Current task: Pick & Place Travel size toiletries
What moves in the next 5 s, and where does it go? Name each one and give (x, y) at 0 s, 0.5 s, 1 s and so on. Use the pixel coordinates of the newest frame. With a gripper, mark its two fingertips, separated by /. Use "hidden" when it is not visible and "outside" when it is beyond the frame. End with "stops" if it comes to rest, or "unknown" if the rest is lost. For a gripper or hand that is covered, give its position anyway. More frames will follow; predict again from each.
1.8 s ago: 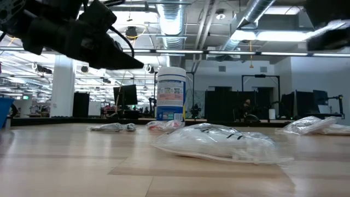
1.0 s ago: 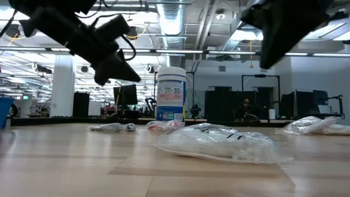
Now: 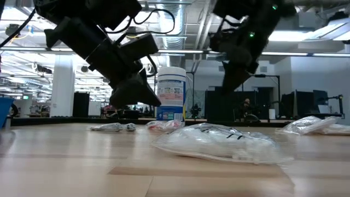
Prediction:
robot's left gripper: (160, 104)/(160, 104) (190, 87)/(190, 87) (215, 112)/(215, 112) (222, 121)/(222, 121) (230, 120)/(230, 120) (229, 129)/(229, 129) (232, 122)/(232, 122) (221, 130)/(221, 130) (226, 125)/(226, 125) stops
robot's right gripper: (222, 96)/(222, 96) (240, 95)/(240, 95) (241, 115)/(241, 115) (240, 121)/(243, 123) (234, 117)/(242, 124) stops

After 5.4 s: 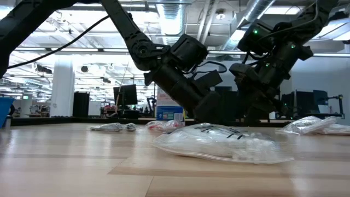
robot's left gripper: (224, 133)/(224, 133) (223, 134)/(223, 134) (223, 135)/(223, 135) (209, 116)/(209, 116) (170, 44)/(170, 44) (162, 38)/(162, 38) (165, 25)/(165, 25) stops
robot's right gripper: (234, 117)/(243, 124) (231, 128)/(241, 134) (223, 126)/(229, 131) (234, 107)/(234, 107) outside outside outside outside outside outside outside

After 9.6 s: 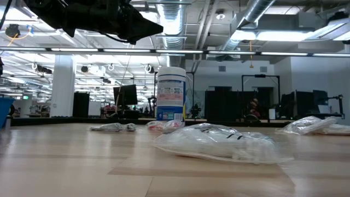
robot's left gripper: (163, 29)/(163, 29) (163, 29)/(163, 29) (163, 29)/(163, 29) (163, 30)/(163, 30) (163, 30)/(163, 30) (162, 36)/(162, 36) (159, 46)/(159, 46) (160, 51)/(160, 51) (165, 80)/(165, 80) (171, 71)/(171, 71) (173, 65)/(173, 65)
robot's right gripper: outside outside outside outside outside (222, 71)/(222, 71) (183, 32)/(183, 32) (163, 67)/(163, 67) (185, 60)/(185, 60) (225, 60)/(225, 60) (225, 75)/(225, 75)

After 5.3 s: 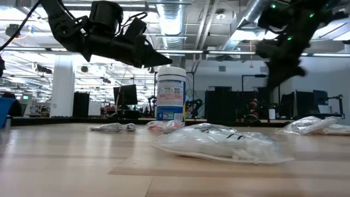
clear bag with white toiletries: (307, 125) (307, 125) (307, 126) (307, 120) (312, 86) (317, 53) hidden hidden hidden hidden hidden
robot's left gripper: (172, 62)/(172, 62) (176, 40)/(176, 40) (194, 55)/(194, 55) (194, 57)/(194, 57) (193, 59)/(193, 59) (193, 59)/(193, 59) (196, 54)/(196, 54) (199, 44)/(199, 44) (201, 41)/(201, 41) stops
robot's right gripper: (266, 92)/(266, 92) (311, 91)/(319, 93) (311, 116)/(325, 117) (308, 121)/(309, 121) (279, 98)/(279, 98) (326, 48)/(326, 48) outside outside outside outside outside

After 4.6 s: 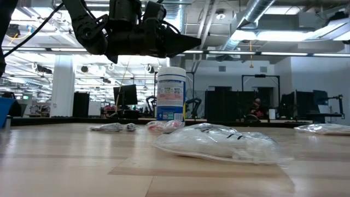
black plastic basket: hidden hidden hidden hidden (347, 115) (343, 119) (340, 123) stops
robot's left gripper: (201, 41)/(201, 41) (201, 40)/(201, 40) (214, 44)/(214, 44) (254, 60)/(254, 60) (347, 96)/(347, 96) (341, 133)/(341, 133) outside outside stops

